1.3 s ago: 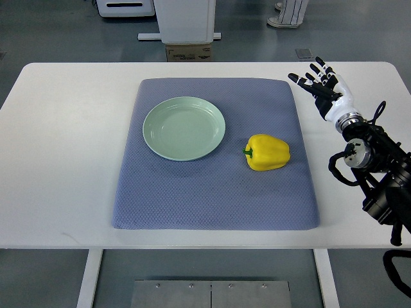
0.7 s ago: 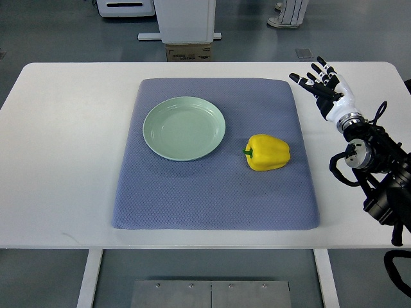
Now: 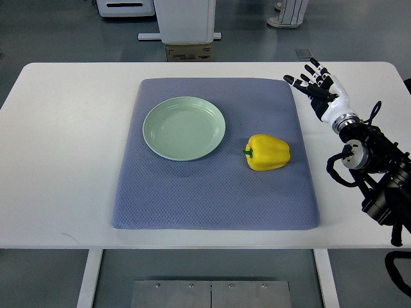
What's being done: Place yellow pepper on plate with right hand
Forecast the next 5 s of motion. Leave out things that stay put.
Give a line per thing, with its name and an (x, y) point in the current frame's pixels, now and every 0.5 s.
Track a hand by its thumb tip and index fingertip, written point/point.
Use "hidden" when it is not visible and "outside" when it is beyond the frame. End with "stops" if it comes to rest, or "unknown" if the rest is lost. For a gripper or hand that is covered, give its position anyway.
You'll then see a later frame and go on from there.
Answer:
yellow bell pepper: (267, 153) (267, 153) (267, 153) (267, 153) (267, 153) (267, 153) (267, 153) (267, 153) (267, 152) (260, 135) (225, 109)
black and white robot hand: (284, 77)/(311, 58) (288, 74)/(315, 55) (285, 73)/(311, 50) (275, 81)/(294, 44) (263, 108)/(265, 56) (259, 139)/(244, 82) (261, 161)/(239, 108) (262, 167)/(241, 122) (261, 166)/(242, 133) (253, 149)/(239, 119) (217, 123)/(205, 92)

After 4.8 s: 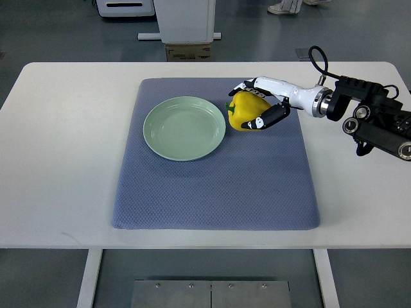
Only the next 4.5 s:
yellow bell pepper: (249, 112) (188, 104) (193, 111) (197, 126) (198, 135) stops
black and white robot hand: (242, 126)/(229, 94) (179, 119)/(166, 88) (184, 126)/(173, 95) (188, 140)/(177, 110) (189, 145)/(177, 105) (187, 130)/(179, 75) (192, 87)/(201, 33) (239, 60)/(266, 26) (272, 60)/(303, 41) (278, 65)/(308, 49)

